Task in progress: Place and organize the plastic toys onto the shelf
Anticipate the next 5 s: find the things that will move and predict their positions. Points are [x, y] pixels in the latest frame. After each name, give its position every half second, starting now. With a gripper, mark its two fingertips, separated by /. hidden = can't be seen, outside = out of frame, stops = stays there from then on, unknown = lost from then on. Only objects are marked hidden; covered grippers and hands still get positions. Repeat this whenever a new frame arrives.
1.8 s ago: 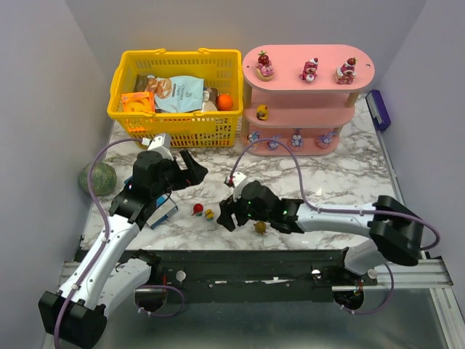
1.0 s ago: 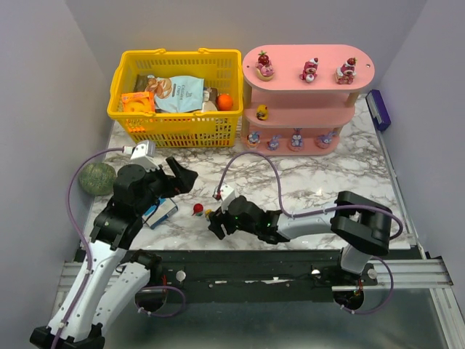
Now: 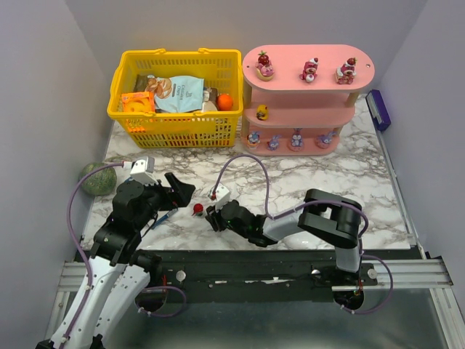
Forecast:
robot's right gripper: [206, 217]/[212, 212] [208, 216]/[214, 211] [227, 182]/[234, 179] [277, 138]/[285, 138] [281, 122]/[289, 123] [280, 117]/[288, 117] stops

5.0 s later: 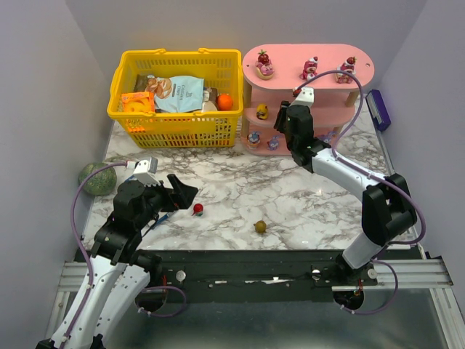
robot's right gripper: [279, 114]/[288, 115] [277, 114]/[290, 116] [280, 123]/[294, 124] [269, 142]/[285, 139] [220, 202]/[232, 191] [196, 216]/[208, 207] [190, 212]/[202, 203] [188, 212]/[199, 205] [190, 207]/[197, 204] [188, 209]/[201, 202] [187, 210]/[200, 202]

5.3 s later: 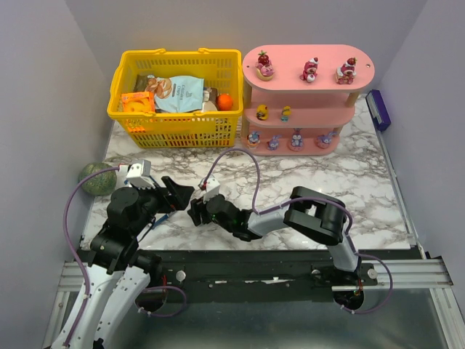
robot's right gripper: [188, 212]/[200, 204] [191, 209]/[198, 204] [209, 185]/[218, 182] [272, 142]/[283, 143] [309, 124]/[319, 127] [308, 118]/[318, 120] [303, 115]/[313, 117] [302, 112]/[311, 114] [304, 109]/[314, 112] [303, 109]/[315, 112] [301, 109]/[319, 114]

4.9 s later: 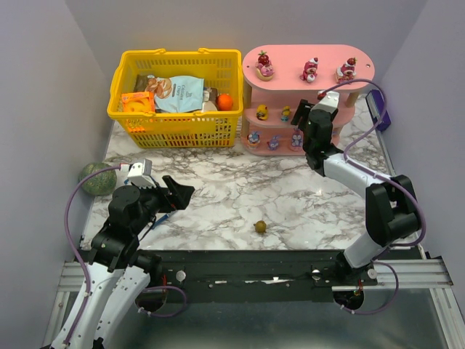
small brown-haired doll: [260, 227] [260, 227] [260, 227] [260, 227] [260, 227] [259, 227] [253, 226] [250, 226] [250, 225] hidden hidden
robot's right gripper: [300, 109]/[319, 114] [304, 107]/[323, 113] [308, 116]/[328, 122] [269, 175]/[285, 175] [270, 219]/[274, 219] [264, 232]/[265, 232] [251, 234]/[251, 234] [252, 237]/[254, 237] [252, 232]/[266, 230] [241, 222]/[259, 222] [247, 223]/[261, 223]

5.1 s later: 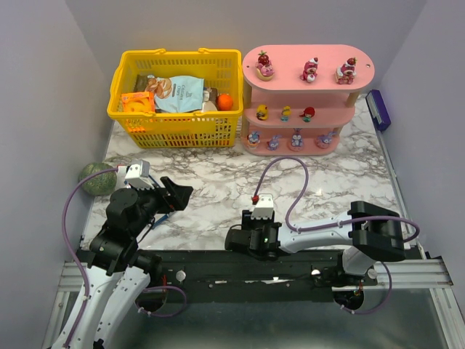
robot's right gripper: [247, 223]/[260, 223] [244, 221]/[256, 221] [245, 222]/[255, 223] [247, 218]/[256, 219] [274, 174]/[283, 176] [313, 127]/[323, 129] [330, 124]/[340, 126] [330, 121]/[339, 123] [329, 116]/[338, 118] [328, 111]/[337, 113] [329, 111]/[338, 113]

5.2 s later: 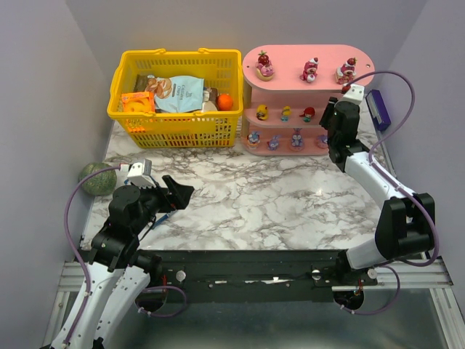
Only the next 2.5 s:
robot's right gripper: [329, 111]/[338, 113] [327, 114]/[340, 117] [330, 111]/[348, 115] [325, 139]/[343, 143] [325, 175]/[341, 179] [329, 187]/[344, 193]

